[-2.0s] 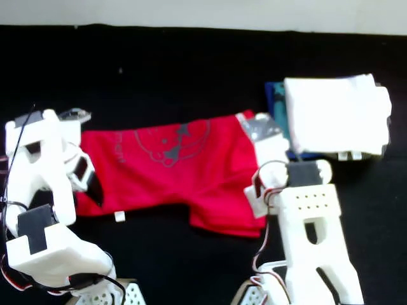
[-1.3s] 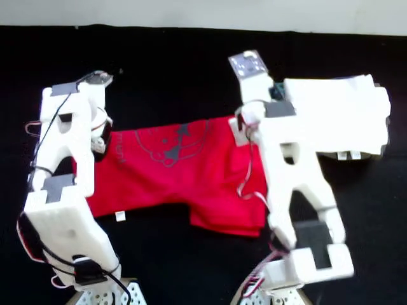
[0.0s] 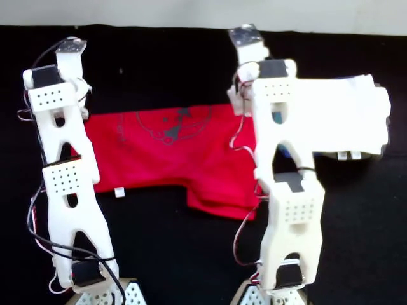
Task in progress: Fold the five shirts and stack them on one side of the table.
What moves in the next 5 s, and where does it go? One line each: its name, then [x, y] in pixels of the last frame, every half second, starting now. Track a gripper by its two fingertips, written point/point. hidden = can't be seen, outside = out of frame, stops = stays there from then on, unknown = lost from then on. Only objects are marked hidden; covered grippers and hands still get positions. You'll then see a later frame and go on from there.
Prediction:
white paper sheet: hidden hidden hidden hidden hidden [296, 44] [294, 47] [292, 50] stops
left gripper: [79, 130]/[85, 129] [74, 151]/[82, 149] [81, 168]/[88, 167] [85, 179]/[91, 178] stops
right gripper: [247, 123]/[256, 121] [226, 132]/[233, 129] [212, 166]/[222, 160] [204, 190]/[214, 183] [205, 198]/[212, 193] [212, 192]/[220, 187] [211, 193]/[221, 186] [210, 193]/[223, 186] [210, 200]/[220, 194] [212, 208]/[222, 201] [214, 218]/[225, 209]

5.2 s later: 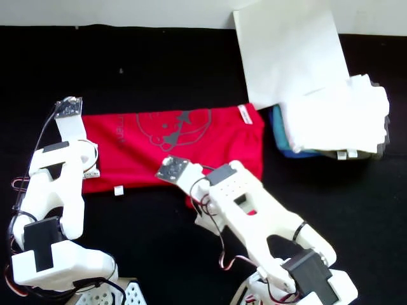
red shirt: [176, 157] [174, 154] [171, 151] [168, 144] [166, 140] [166, 141] [166, 141] [166, 142] [166, 144] stops
right gripper: [215, 222]/[226, 214] [222, 203]/[231, 197] [229, 184]/[236, 180] [227, 152]/[233, 149] [228, 127]/[235, 125] [213, 129]/[221, 127] [199, 133]/[206, 130] [191, 136]/[198, 132] [181, 142]/[188, 139] [171, 149]/[178, 145] [167, 152]/[173, 147]

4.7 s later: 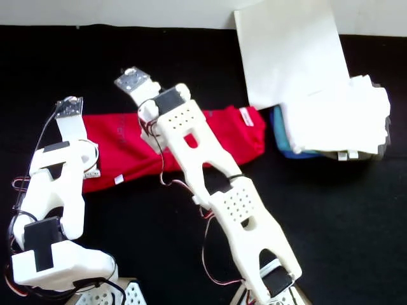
red shirt: [165, 146] [165, 146] [165, 146] [165, 146] [165, 146] [165, 146] [165, 146] [155, 145] [140, 144] [125, 142] [116, 150]
left gripper: [85, 179]/[91, 178] [85, 179]/[91, 178] [85, 179]/[91, 178] [85, 179]/[91, 178] [85, 179]/[91, 178] [75, 169]/[89, 163] [68, 157]/[91, 150] [62, 154]/[83, 147] [51, 153]/[64, 148] [39, 152]/[45, 149] [56, 144]/[63, 141]
right gripper: [167, 152]/[174, 147] [166, 152]/[173, 147] [190, 143]/[198, 139] [240, 171]/[248, 168] [262, 218]/[269, 216] [271, 234]/[278, 233] stops

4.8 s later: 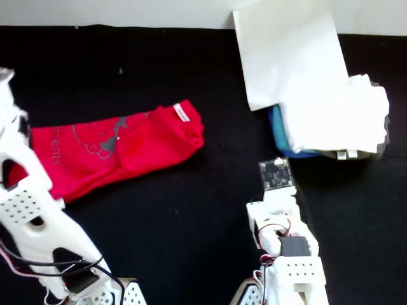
red shirt: [104, 154] [135, 145] [155, 140] [155, 141] [156, 142] [159, 144] [159, 144] [159, 144] [159, 145] [158, 143] [157, 138]
left gripper: [23, 152]/[29, 148] [106, 131]/[113, 131] [166, 121]/[172, 124] [163, 124]/[169, 126] [154, 135]/[160, 136] [178, 151]/[185, 153] [143, 130]/[149, 132] [170, 153]/[177, 155] [178, 142]/[184, 144] [178, 128]/[184, 130] [165, 113]/[171, 115]

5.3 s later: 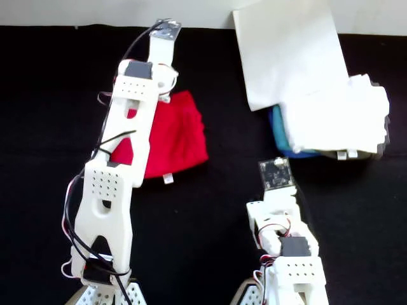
left gripper: [155, 105]/[162, 107] [177, 116]/[184, 118] [179, 112]/[185, 114] [121, 112]/[128, 113] [103, 123]/[109, 123] [92, 119]/[98, 118] [117, 163]/[125, 164] [118, 178]/[126, 179] [95, 199]/[102, 198] [90, 208]/[96, 206] [90, 208]/[96, 206]
right gripper: [270, 233]/[277, 231] [270, 233]/[277, 231] [270, 233]/[277, 231] [270, 233]/[277, 231] [270, 233]/[277, 231] [270, 233]/[277, 231] [270, 233]/[277, 231] [267, 229]/[275, 227] [253, 210]/[262, 207] [218, 159]/[235, 152] [185, 137]/[203, 129]

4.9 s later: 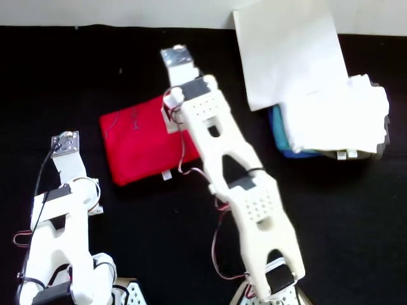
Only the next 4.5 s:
red shirt: [152, 136] [153, 136] [165, 136] [214, 122] [295, 115] [307, 108] [315, 102] [324, 104] [332, 108] [334, 110]
white paper sheet: [291, 51] [291, 51] [291, 51] [291, 51] [292, 51] [294, 53] [297, 55] [294, 65] stops
right gripper: [185, 137]/[204, 128] [184, 139]/[197, 133] [197, 137]/[204, 135] [247, 122]/[253, 121] [327, 115]/[333, 117] [337, 111]/[343, 112] [341, 107]/[348, 108] [359, 111]/[366, 113] [366, 119]/[373, 121] [367, 123]/[373, 125]

